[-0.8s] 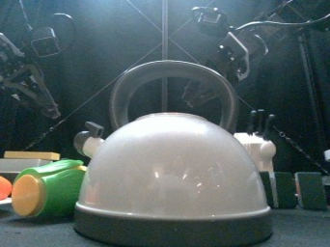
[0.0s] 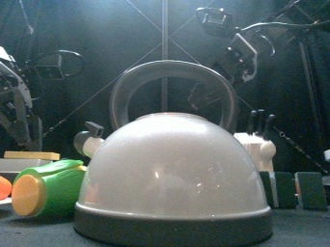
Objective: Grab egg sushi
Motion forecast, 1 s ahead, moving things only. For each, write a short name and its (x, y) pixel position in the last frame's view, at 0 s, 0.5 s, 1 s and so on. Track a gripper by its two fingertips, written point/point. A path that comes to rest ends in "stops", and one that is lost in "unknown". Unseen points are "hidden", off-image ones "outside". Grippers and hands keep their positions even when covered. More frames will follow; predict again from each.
left gripper: (25, 147)/(38, 152) (19, 155)/(34, 156) (18, 161)/(34, 161)

